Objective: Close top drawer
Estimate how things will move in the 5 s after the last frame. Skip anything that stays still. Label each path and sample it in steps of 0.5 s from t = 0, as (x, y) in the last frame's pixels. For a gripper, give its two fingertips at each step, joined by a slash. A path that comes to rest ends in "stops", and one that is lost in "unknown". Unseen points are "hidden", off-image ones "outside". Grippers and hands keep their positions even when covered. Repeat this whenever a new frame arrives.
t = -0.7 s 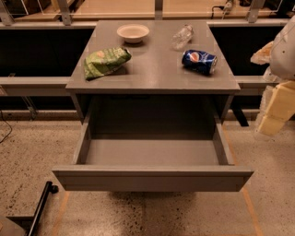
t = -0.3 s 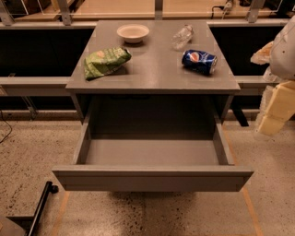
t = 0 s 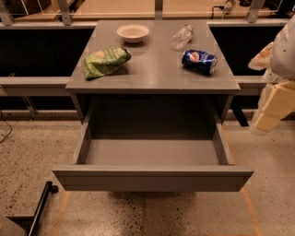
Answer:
gray top drawer: (153, 146) (153, 146) (153, 146) (153, 146) (153, 146) (153, 146) (153, 146) (152, 141) (152, 135) (152, 130) (152, 130)
robot gripper with tan fingers: (249, 66)/(254, 132) (235, 112)/(238, 132) (230, 127)/(233, 132) (226, 133)/(229, 138) (215, 153)/(217, 158) (206, 167)/(209, 172) (198, 182)/(200, 187) (195, 185)/(197, 189) (194, 180)/(196, 184) (194, 173)/(196, 178) (194, 174)/(196, 178)

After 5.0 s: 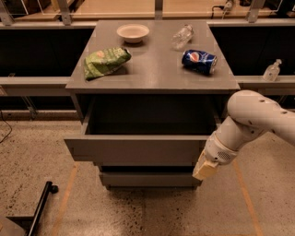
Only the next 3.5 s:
gray top drawer: (152, 130) (151, 125) (151, 123) (151, 121) (151, 119) (151, 118) stops
robot gripper with tan fingers: (194, 174)/(196, 178) (193, 161)/(196, 165) (193, 157)/(195, 161) (192, 153)/(194, 158) (189, 142)/(191, 146) (189, 139)/(190, 149) (190, 136)/(189, 153) (190, 134)/(188, 155)

